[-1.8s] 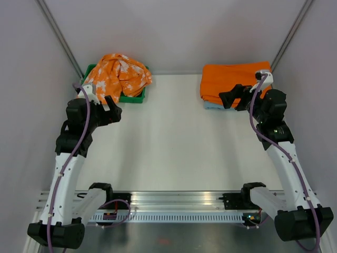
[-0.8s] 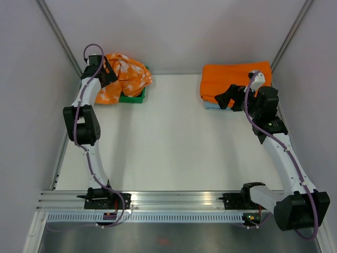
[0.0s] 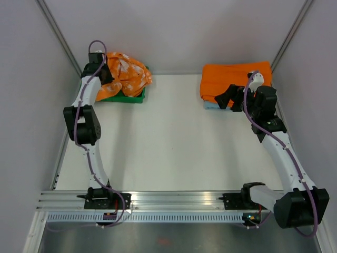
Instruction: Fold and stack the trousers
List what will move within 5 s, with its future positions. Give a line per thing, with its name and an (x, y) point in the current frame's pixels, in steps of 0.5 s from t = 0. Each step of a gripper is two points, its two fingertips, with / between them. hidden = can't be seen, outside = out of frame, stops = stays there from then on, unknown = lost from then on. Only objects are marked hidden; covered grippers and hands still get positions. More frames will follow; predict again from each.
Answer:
orange tie-dye trousers: (121, 75) (132, 104) (157, 133) (167, 143) (159, 143) (155, 144) (151, 126) (154, 85) (159, 113) (161, 147) (160, 147)
robot's left gripper: (111, 80)/(111, 80) (127, 52)/(127, 52) (159, 104)/(159, 104) (151, 117)/(151, 117) (128, 123)/(128, 123) (131, 124)/(131, 124) (128, 124)/(128, 124) (109, 76)/(109, 76) (110, 98)/(129, 109) (144, 103)/(157, 112) (184, 120)/(190, 133)
robot's right gripper: (216, 97)/(231, 98) (221, 90)/(237, 93) (238, 93)/(254, 101) (212, 135)/(227, 138) (197, 152)/(209, 151) (194, 149)/(205, 148) (200, 147)/(200, 147) (217, 72)/(217, 72) (221, 107)/(221, 107) (211, 138)/(211, 138) (214, 147)/(214, 147)

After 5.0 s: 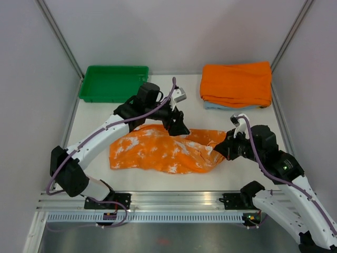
orange tie-dye trousers: (160, 147) (160, 147) (162, 148) (165, 151) (169, 154) (170, 154) (169, 155) (165, 151) (173, 144) (175, 145) (179, 148)
robot's left gripper: (184, 120)/(190, 133) (196, 137)/(197, 150) (199, 162)/(199, 162) (206, 184)/(206, 184) (204, 175)/(211, 195) (175, 131)/(191, 137) (193, 180)/(193, 181) (183, 180)/(184, 181) (195, 160)/(196, 161) (218, 171)/(218, 172) (216, 174)/(217, 175)
robot's right gripper: (214, 147)/(214, 147) (216, 146)/(216, 146) (211, 143)/(225, 143) (223, 134)/(241, 141) (225, 145)/(242, 153) (224, 150)/(226, 151) (223, 160)/(223, 160) (217, 154)/(217, 154) (230, 131)/(230, 131) (241, 127)/(241, 127) (242, 120)/(242, 120)

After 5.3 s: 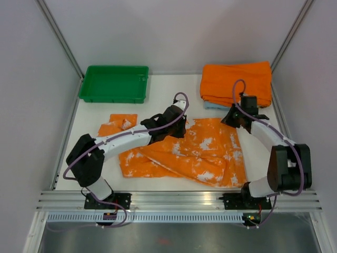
orange tie-dye trousers: (181, 150) (190, 147) (199, 143) (206, 140) stops
robot's left gripper: (184, 132)/(185, 132) (178, 135)/(178, 135) (208, 137)/(208, 137) (188, 124)/(194, 125) (131, 125)/(148, 126) (128, 129)/(142, 134) (135, 123)/(135, 123) (134, 116)/(142, 121) (125, 129)/(142, 134) (134, 145)/(151, 145) (131, 154)/(139, 153)
robot's right gripper: (222, 121)/(222, 121) (222, 130)/(222, 130) (243, 124)/(243, 124) (235, 105)/(235, 105) (209, 118)/(213, 118) (208, 121)/(212, 121) (209, 122)/(214, 122) (209, 124)/(214, 124) (202, 127)/(207, 127) (200, 129)/(205, 129) (200, 130)/(206, 130)

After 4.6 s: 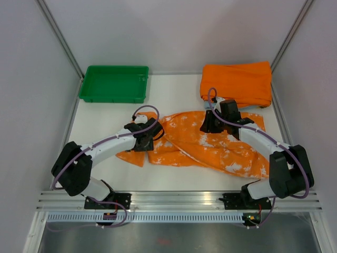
orange tie-dye trousers: (204, 142) (204, 142) (204, 142) (203, 141) (201, 140) (199, 140) (199, 140) (199, 140) (199, 140) (200, 141) (178, 138)
robot's left gripper: (130, 149)/(145, 147) (135, 154)/(135, 154) (125, 107)/(125, 107) (123, 126)/(123, 126) (94, 129)/(94, 129) (88, 127)/(88, 127) (64, 109)/(82, 104) (102, 135)/(113, 126) (107, 130)/(114, 120) (108, 123)/(109, 120) (83, 86)/(83, 86)
robot's right gripper: (200, 129)/(205, 129) (201, 130)/(206, 130) (200, 128)/(205, 127) (199, 122)/(204, 121) (186, 117)/(191, 117) (174, 122)/(180, 121) (170, 121)/(176, 119) (164, 121)/(170, 120) (154, 113)/(160, 112) (155, 113)/(161, 112) (165, 112)/(172, 111)

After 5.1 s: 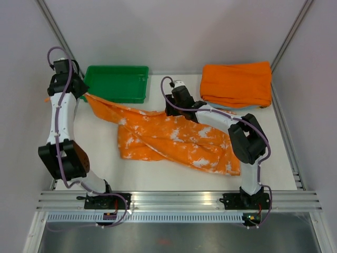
orange tie-dye trousers: (172, 137) (173, 136) (174, 136) (192, 133) (193, 133) (193, 133) (189, 136) (187, 137) (192, 138) (196, 141) (196, 142)
robot's left gripper: (84, 92)/(85, 91) (87, 112)/(102, 103) (122, 120)/(139, 116) (124, 138)/(139, 133) (139, 146)/(150, 140) (151, 138)/(151, 138) (156, 112)/(174, 115) (114, 130)/(133, 124) (124, 127)/(139, 119) (144, 129)/(158, 124) (151, 133)/(151, 133)
robot's right gripper: (166, 111)/(173, 110) (197, 119)/(206, 119) (220, 130)/(220, 130) (245, 127)/(245, 127) (235, 120)/(235, 120) (219, 116)/(219, 116) (221, 125)/(222, 125) (224, 143)/(224, 143) (238, 136)/(238, 136) (245, 129)/(245, 129) (229, 121)/(229, 121)

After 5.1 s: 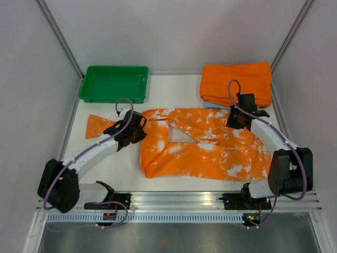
orange tie-dye trousers: (196, 143) (192, 146) (188, 148) (188, 148) (187, 148) (187, 148) (187, 148) (186, 148) (184, 148) stops
robot's left gripper: (144, 135)/(144, 135) (106, 165)/(107, 164) (89, 159)/(97, 141) (101, 143)/(110, 131) (93, 154)/(96, 143) (78, 143)/(82, 129) (88, 153)/(88, 153) (75, 160)/(75, 160) (67, 149)/(67, 134) (90, 117)/(101, 106) (91, 127)/(97, 122)
robot's right gripper: (227, 125)/(227, 125) (226, 127)/(226, 127) (224, 127)/(224, 127) (220, 128)/(220, 128) (218, 128)/(218, 128) (217, 128)/(217, 129) (216, 129)/(216, 129) (216, 130)/(216, 130) (217, 120)/(217, 120) (221, 114)/(222, 114) (221, 118)/(222, 118)

